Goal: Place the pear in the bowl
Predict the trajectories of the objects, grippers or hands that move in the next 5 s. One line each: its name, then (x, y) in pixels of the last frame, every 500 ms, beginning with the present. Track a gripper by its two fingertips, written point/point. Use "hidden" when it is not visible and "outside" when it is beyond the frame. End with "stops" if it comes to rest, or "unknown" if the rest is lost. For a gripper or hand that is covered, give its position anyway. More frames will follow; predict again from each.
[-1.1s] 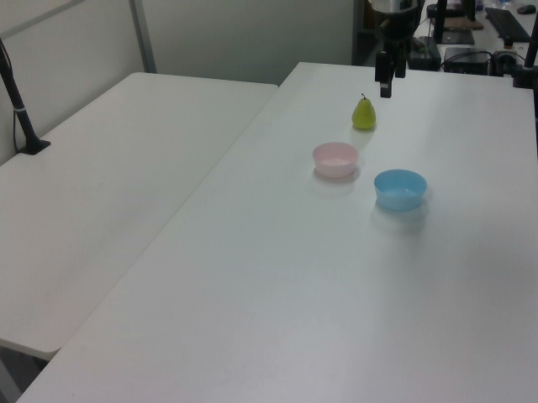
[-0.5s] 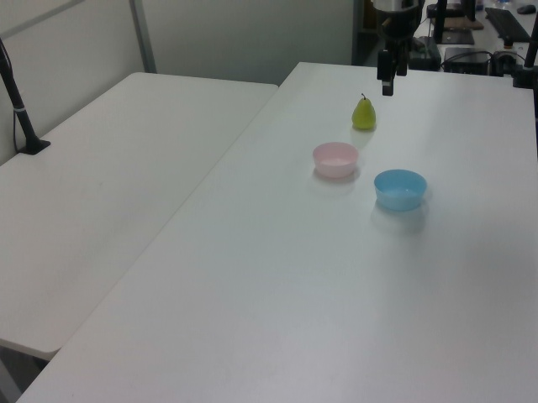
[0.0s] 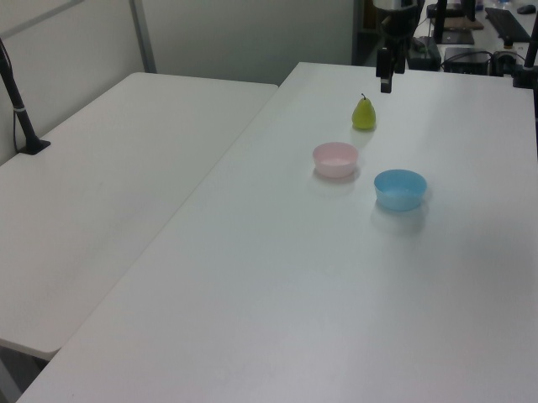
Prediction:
green pear: (364, 115) (364, 115) (364, 115) (364, 115) (363, 115) (360, 109) (350, 114) (334, 131) (333, 144) (334, 154) (335, 155)
gripper: (399, 73)/(386, 91) (400, 62)/(387, 78) (394, 75)/(379, 89) (376, 101)/(361, 116) (369, 107)/(356, 119) (367, 104)/(355, 115) (357, 100)/(346, 112) (337, 124)/(325, 136) (336, 136)/(324, 149) (337, 147)/(325, 160) (337, 129)/(321, 144)

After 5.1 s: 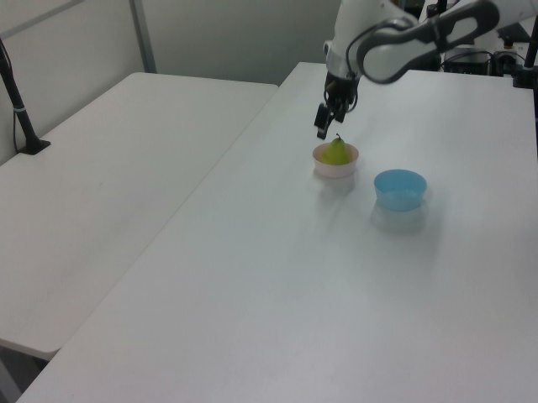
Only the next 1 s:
gripper: (338, 122)/(322, 138) (366, 79)/(349, 94) (405, 58)/(390, 75)

